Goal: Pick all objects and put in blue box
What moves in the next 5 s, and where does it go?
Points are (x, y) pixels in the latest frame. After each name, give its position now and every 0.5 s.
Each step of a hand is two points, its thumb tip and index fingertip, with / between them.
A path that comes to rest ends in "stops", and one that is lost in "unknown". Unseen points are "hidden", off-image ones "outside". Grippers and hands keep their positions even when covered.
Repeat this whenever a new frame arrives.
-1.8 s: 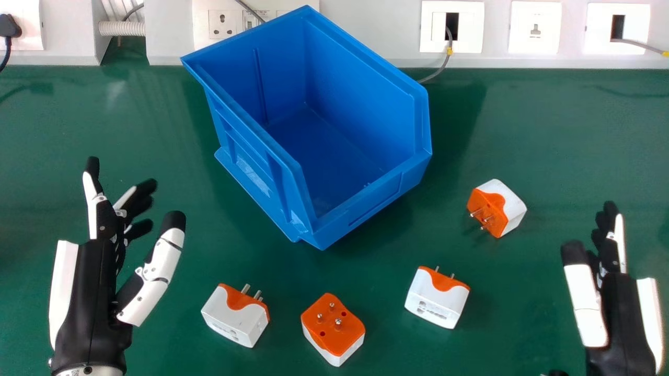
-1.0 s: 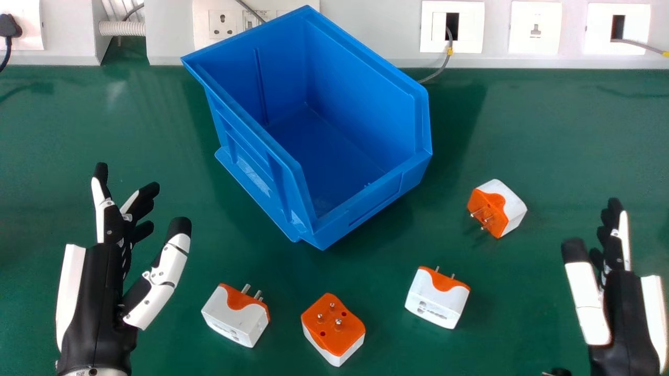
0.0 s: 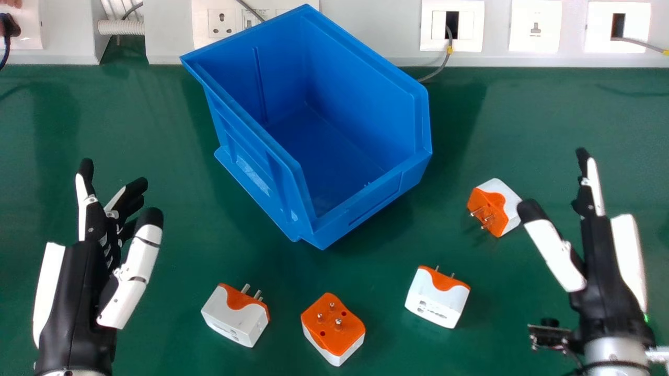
white and orange plug adapter: (497, 208) (498, 207) (499, 206) (514, 213) (524, 213) (518, 213) (512, 214) stops
left robot hand: (154, 211)/(87, 162) (136, 208)/(82, 162) (118, 206)/(77, 163) (115, 211)/(76, 168) (117, 211)/(78, 167) (120, 209)/(80, 164) (123, 208)/(82, 163) (121, 212)/(79, 166) (117, 216)/(74, 170) (112, 221)/(68, 175) (105, 220)/(59, 175)
right robot hand: (526, 205)/(581, 151) (487, 213)/(550, 160) (448, 220)/(518, 169) (468, 220)/(539, 168) (480, 223)/(550, 172) (477, 226)/(545, 173) (478, 234)/(542, 169) (486, 240)/(541, 168) (493, 243)/(537, 167) (500, 246)/(533, 166) (501, 249)/(523, 173)

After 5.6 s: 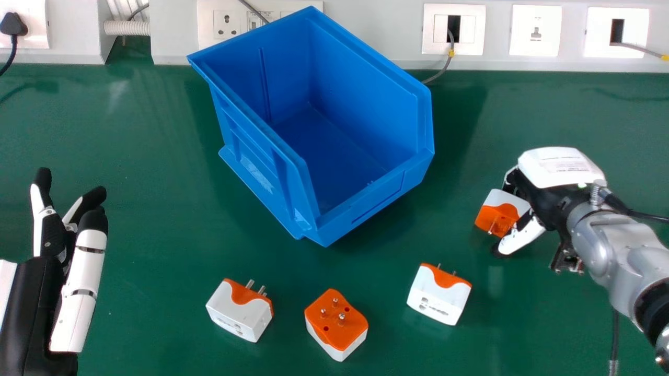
white and orange plug adapter: (502, 213) (497, 215) (507, 215) (504, 203) (419, 163) (344, 116) (332, 107) (323, 121) (292, 168) stops
left robot hand: (95, 214)/(44, 171) (99, 214)/(49, 172) (102, 214)/(53, 172) (97, 213)/(50, 173) (104, 215)/(54, 173) (106, 213)/(56, 172) (103, 222)/(53, 184) (107, 225)/(57, 185) (119, 215)/(68, 174) (128, 214)/(73, 169) (135, 213)/(83, 167)
right robot hand: (497, 251)/(506, 188) (495, 252)/(499, 189) (502, 252)/(510, 190) (489, 245)/(506, 176) (408, 209)/(422, 132) (339, 161)/(348, 86) (330, 147)/(334, 79) (325, 155)/(329, 90) (295, 140)/(316, 46) (296, 107)/(325, 1) (402, 189)/(447, 70)

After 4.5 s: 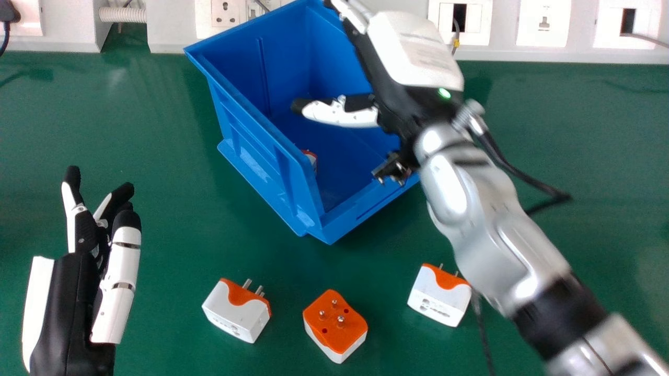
white and orange plug adapter: (438, 297) (438, 297) (438, 297) (438, 296) (436, 295) (437, 295) (437, 295) (437, 292) (436, 288) (442, 291) (449, 239)
left robot hand: (128, 214)/(73, 169) (135, 213)/(83, 167) (137, 205)/(85, 161) (138, 198)/(86, 155) (135, 198)/(84, 155) (131, 197)/(80, 154) (130, 195)/(79, 152) (127, 194)/(76, 150) (125, 192)/(71, 148) (125, 189)/(71, 144) (127, 186)/(73, 141)
right robot hand: (296, 107)/(325, 1) (402, 189)/(447, 70) (408, 269)/(447, 165) (412, 330)/(446, 239) (408, 313)/(440, 230) (410, 313)/(438, 230) (411, 319)/(434, 237) (411, 319)/(428, 248) (409, 315)/(423, 260) (415, 316)/(429, 261) (417, 266)/(437, 205)

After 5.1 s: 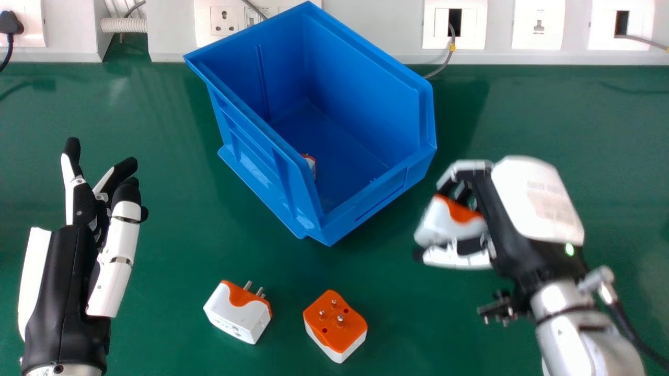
white and orange plug adapter: (451, 226) (403, 138) (364, 112) (347, 119) (336, 131) (336, 143) (333, 146) (330, 149) stops
left robot hand: (128, 186)/(73, 140) (128, 190)/(73, 145) (127, 194)/(72, 149) (127, 197)/(72, 154) (128, 199)/(74, 156) (132, 196)/(76, 152) (133, 193)/(76, 150) (146, 194)/(90, 149) (145, 203)/(91, 160) stops
right robot hand: (417, 254)/(439, 191) (372, 169)/(390, 104) (339, 143)/(351, 80) (328, 148)/(336, 88) (314, 153)/(323, 94) (302, 128)/(325, 55) (294, 93)/(328, 0) (367, 182)/(412, 70) (377, 338)/(414, 227) (341, 365)/(368, 275) (322, 373)/(349, 281)

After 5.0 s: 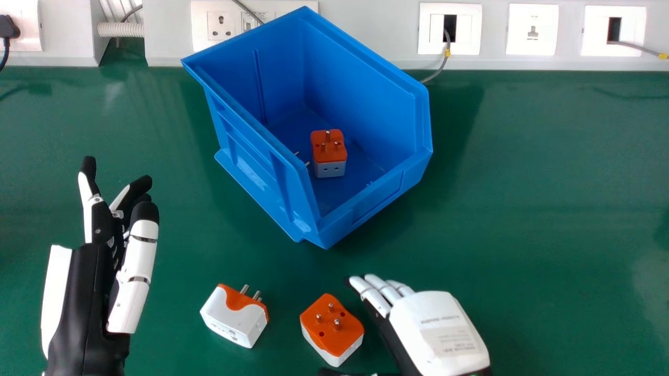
white and orange plug adapter: (333, 328) (333, 328) (331, 326) (331, 321) (331, 321) (333, 321) (325, 313) (320, 311) stops
left robot hand: (146, 205)/(89, 159) (142, 203)/(86, 158) (141, 201)/(84, 155) (137, 197)/(80, 151) (133, 194)/(76, 149) (136, 186)/(79, 139) (136, 188)/(79, 141) stops
right robot hand: (322, 373)/(349, 281) (314, 356)/(346, 261) (311, 355)/(338, 256) (313, 355)/(332, 258) (323, 363)/(331, 278) (342, 363)/(341, 285) (325, 354)/(333, 275) (314, 354)/(329, 272) (296, 367)/(324, 269) (284, 359)/(317, 268) (311, 352)/(314, 280)

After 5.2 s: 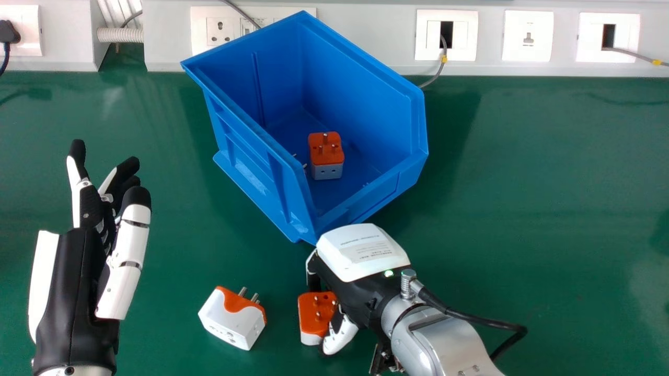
white and orange plug adapter: (319, 317) (325, 326) (358, 337) (407, 295) (392, 206) (357, 145) (333, 114) (333, 154) (335, 171) stops
left robot hand: (138, 190)/(77, 143) (140, 187)/(78, 139) (139, 185)/(76, 137) (140, 187)/(78, 140) (138, 191)/(78, 145) (136, 198)/(76, 152) (135, 206)/(73, 162) (135, 213)/(73, 171) (138, 213)/(76, 169) (147, 204)/(84, 159) (153, 200)/(90, 154)
right robot hand: (324, 350)/(313, 286) (330, 358)/(319, 294) (358, 370)/(348, 303) (399, 327)/(394, 261) (383, 237)/(381, 175) (354, 175)/(348, 114) (334, 134)/(324, 75) (319, 137)/(313, 86) (308, 126)/(309, 56) (310, 96)/(321, 0) (332, 86)/(350, 0)

